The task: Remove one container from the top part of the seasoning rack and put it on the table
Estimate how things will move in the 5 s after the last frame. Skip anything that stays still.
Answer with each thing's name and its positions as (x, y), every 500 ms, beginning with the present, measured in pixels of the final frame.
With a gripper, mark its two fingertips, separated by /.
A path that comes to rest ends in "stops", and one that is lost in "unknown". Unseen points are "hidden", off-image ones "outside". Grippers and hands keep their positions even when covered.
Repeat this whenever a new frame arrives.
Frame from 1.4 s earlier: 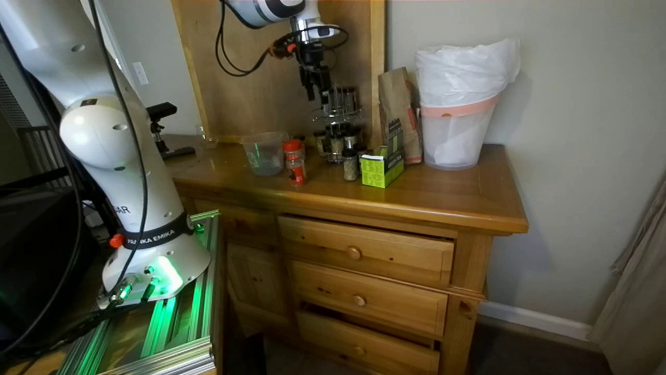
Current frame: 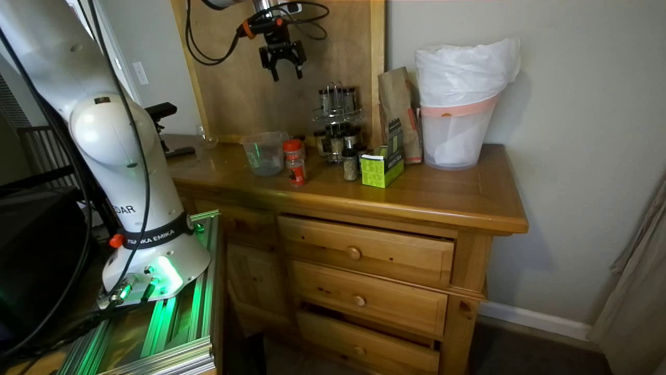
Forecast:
glass seasoning jar with black lid: (326, 102) (326, 102) (326, 102) (326, 102) (326, 102) (326, 102) (326, 102) (326, 102) (325, 101) (323, 93) (316, 77)
gripper: (301, 78)/(279, 81) (297, 83)/(277, 86) (303, 86)/(287, 87) (318, 87)/(303, 85) (326, 83)/(314, 85) (327, 90)/(317, 91) (328, 92)/(318, 93) (330, 95)/(322, 95) (329, 96)/(324, 95) (326, 85)/(321, 86) (316, 63)/(311, 64)

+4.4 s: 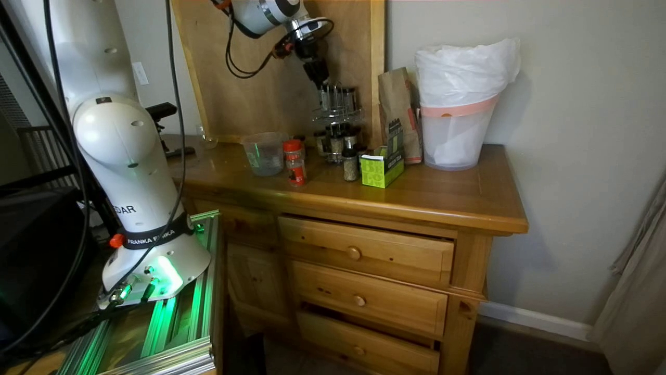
glass seasoning jar with black lid: (325, 98) (317, 76) (311, 83) (320, 98) (329, 114) (329, 122) (330, 129) (337, 139) (339, 145) (341, 152) (343, 155)
gripper: (327, 91)/(322, 91) (318, 65)/(313, 66) (314, 74)/(311, 75) (328, 105)/(327, 101) (331, 106)/(328, 103) (333, 117)/(326, 114) (334, 119)/(327, 116) (344, 133)/(336, 131) (346, 134)/(338, 131) (348, 144)/(340, 141) (350, 146)/(341, 144)

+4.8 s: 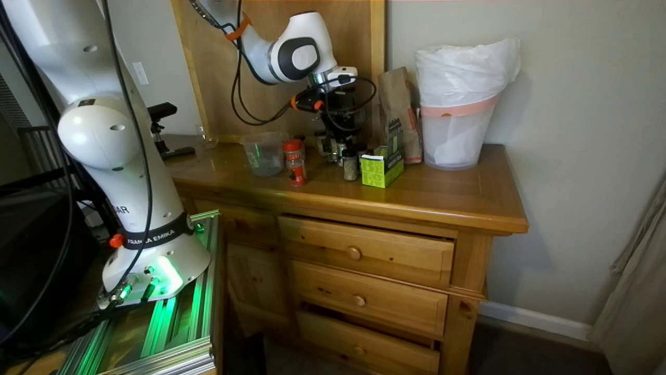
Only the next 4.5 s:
gripper: (349, 146)/(340, 143) (350, 147)/(341, 144) (350, 147)/(341, 144) (347, 146)/(337, 144) (346, 152)/(336, 150) (351, 150)/(341, 148) (352, 153)/(339, 150) (354, 151)/(335, 147) (352, 144)/(333, 140) (353, 127)/(334, 125)

